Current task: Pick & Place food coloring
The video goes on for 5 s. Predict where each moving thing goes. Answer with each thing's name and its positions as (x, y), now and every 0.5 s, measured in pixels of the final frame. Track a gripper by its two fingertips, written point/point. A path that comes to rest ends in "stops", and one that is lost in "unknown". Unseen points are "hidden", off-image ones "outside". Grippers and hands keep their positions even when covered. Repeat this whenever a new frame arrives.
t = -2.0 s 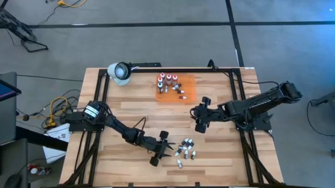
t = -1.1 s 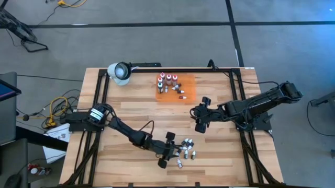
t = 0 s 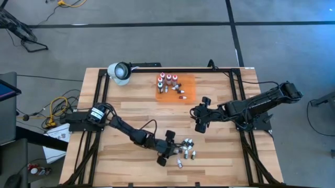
small dark food coloring bottle: (178, 151) (179, 150) (179, 150) (179, 150) (179, 150) (179, 150) (179, 149) (176, 147) (173, 144) (171, 141) (172, 108)
robot's left gripper: (179, 148)/(177, 154) (180, 145)/(178, 151) (181, 147)/(179, 152) (184, 150)/(181, 155) (181, 147)/(179, 153) (179, 147)/(177, 151) (179, 148)/(178, 150) (179, 148)/(178, 150) (178, 145)/(177, 148) (174, 133)/(173, 135) (172, 102)/(172, 105)

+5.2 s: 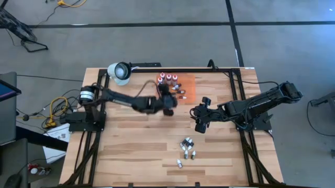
robot's left gripper: (174, 93)/(174, 96) (176, 87)/(177, 90) (176, 86)/(178, 91) (175, 125)/(172, 131) (164, 155)/(159, 160) (164, 156)/(161, 162) (160, 149)/(160, 156) (160, 148)/(160, 154) stops
robot's right gripper: (191, 117)/(192, 111) (191, 117)/(192, 111) (191, 118)/(192, 112) (193, 133)/(193, 127) (193, 142)/(192, 135) (194, 147)/(192, 140) (189, 149)/(188, 143) (189, 150)/(188, 144) (190, 151)/(189, 145) (191, 148)/(191, 144) (192, 146)/(192, 143)

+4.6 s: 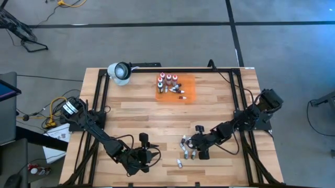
small dark food coloring bottle: (191, 145) (191, 145) (191, 144) (190, 143) (188, 133) (184, 118) (180, 102) (179, 95) stops
robot's left gripper: (159, 146)/(159, 153) (159, 146)/(159, 152) (159, 145)/(159, 151) (159, 145)/(159, 151) (158, 144)/(159, 150) (161, 137)/(161, 143) (162, 130)/(163, 136) (161, 127)/(163, 132) stops
robot's right gripper: (192, 147)/(192, 144) (192, 146)/(192, 143) (192, 145)/(191, 142) (191, 144)/(191, 141) (190, 141)/(189, 138) (184, 132)/(184, 129) (181, 108)/(182, 105) (181, 92)/(182, 90) (180, 90)/(180, 88) (179, 90)/(180, 88) (179, 95)/(181, 89)

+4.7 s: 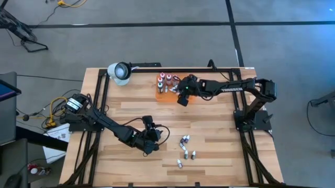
small purple food coloring bottle: (180, 163) (180, 163) (180, 163) (180, 163) (180, 163) (180, 163) (180, 163) (180, 162) (180, 160) (180, 157) hidden
robot's left gripper: (162, 125)/(163, 131) (162, 128)/(163, 134) (170, 136)/(170, 142) (173, 154)/(170, 159) (180, 158)/(176, 163) (185, 166)/(181, 170) (183, 164)/(179, 169) (182, 164)/(180, 167) (182, 163)/(181, 165) (181, 157)/(180, 159) (177, 139)/(176, 141)
robot's right gripper: (179, 91)/(180, 87) (183, 101)/(185, 94) (195, 122)/(196, 115) (197, 132)/(198, 126) (199, 136)/(200, 130) stops

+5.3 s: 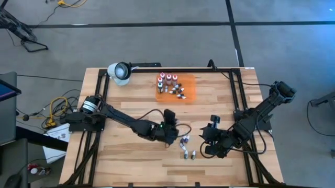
robot's left gripper: (177, 120)/(176, 122) (177, 99)/(177, 101) (175, 89)/(176, 91) (175, 88)/(176, 92) (174, 93)/(175, 97) (158, 114)/(158, 119) (158, 125)/(158, 130) (151, 127)/(151, 131) stops
robot's right gripper: (199, 135)/(200, 130) (199, 134)/(200, 129) (199, 134)/(200, 129) (199, 134)/(200, 129) (196, 135)/(197, 130) (196, 150)/(195, 145) (196, 158)/(195, 153) (194, 158)/(192, 153) (194, 160)/(192, 154) (193, 158)/(190, 152) (193, 156)/(192, 152)

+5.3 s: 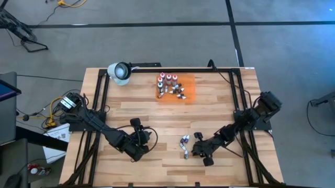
small olive food coloring bottle: (194, 153) (190, 127) (187, 103) (185, 94) (187, 95) stops
robot's left gripper: (150, 127)/(151, 132) (151, 127)/(152, 132) (154, 124)/(156, 129) (157, 120)/(158, 125) (157, 121)/(158, 125) (166, 131)/(166, 136) (175, 139)/(173, 144) (184, 148)/(182, 152) (185, 144)/(183, 149) (183, 143)/(182, 148) (180, 142)/(179, 146)
robot's right gripper: (193, 154)/(192, 152) (192, 144)/(191, 141) (183, 102)/(183, 100) (181, 94)/(182, 92) (181, 94)/(183, 89) (184, 106)/(186, 99) (190, 122)/(190, 115) (192, 123)/(193, 116) stops

